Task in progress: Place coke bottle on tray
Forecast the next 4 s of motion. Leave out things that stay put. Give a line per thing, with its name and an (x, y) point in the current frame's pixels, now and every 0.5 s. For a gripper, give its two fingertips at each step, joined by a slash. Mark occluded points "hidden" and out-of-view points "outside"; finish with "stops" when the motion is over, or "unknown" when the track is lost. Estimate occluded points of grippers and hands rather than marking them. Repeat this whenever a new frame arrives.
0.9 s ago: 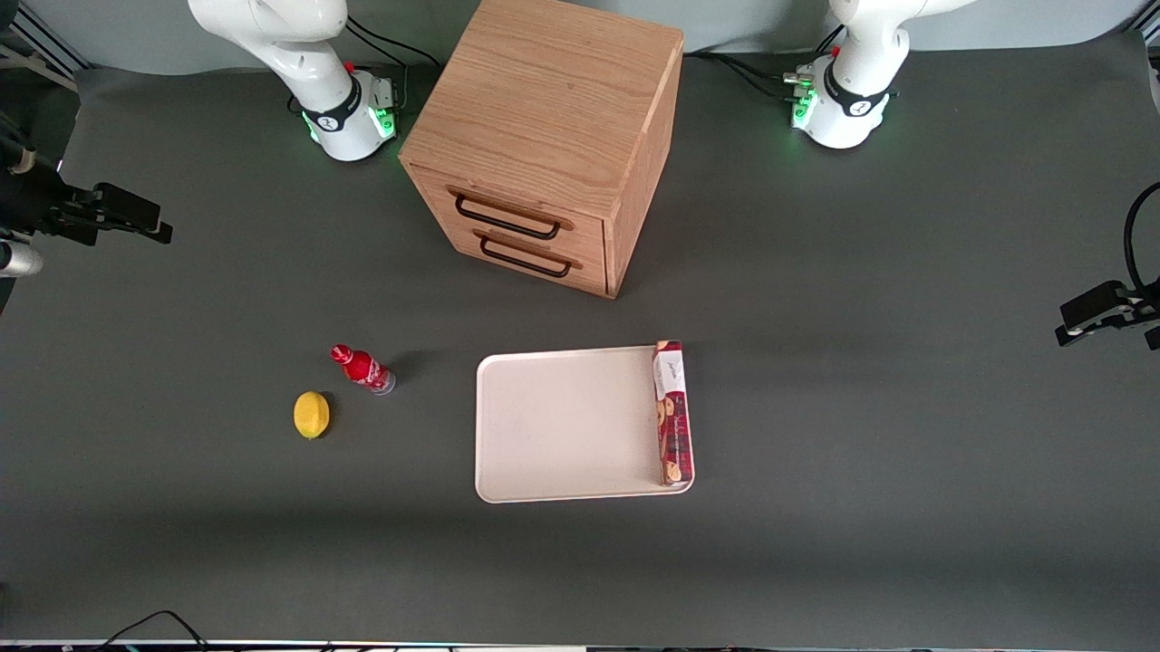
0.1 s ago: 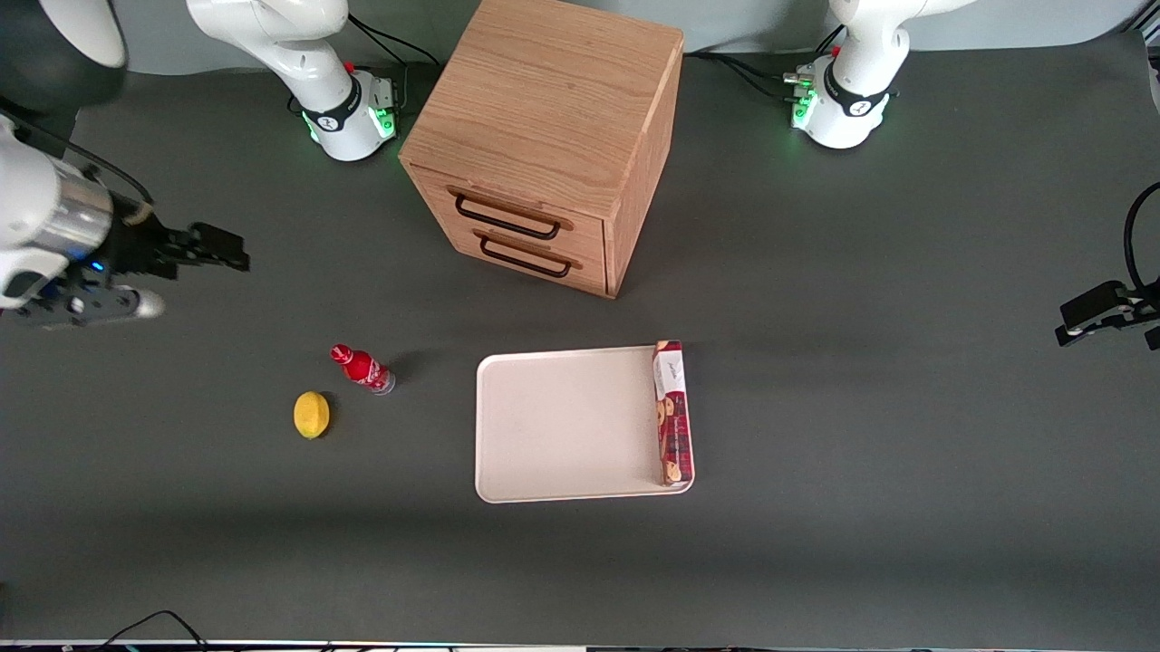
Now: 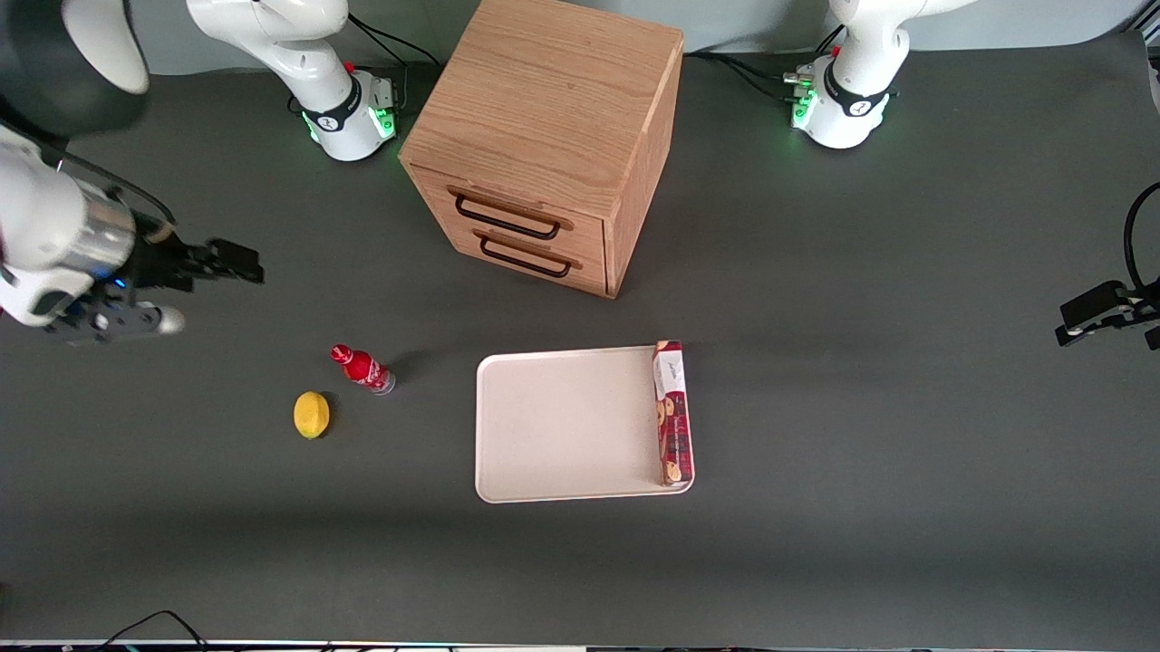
red coke bottle: (364, 369) (364, 369) (364, 369) (360, 369) (338, 365) (399, 360) (479, 397) (502, 407) (504, 407)
gripper: (195, 285)/(260, 278) (297, 359)/(349, 359) (326, 355)/(374, 356) (346, 355)/(363, 355) (311, 347)/(331, 346) (359, 327)/(381, 327) (473, 375)/(492, 379) (486, 388)/(518, 397) (279, 306)/(352, 313)

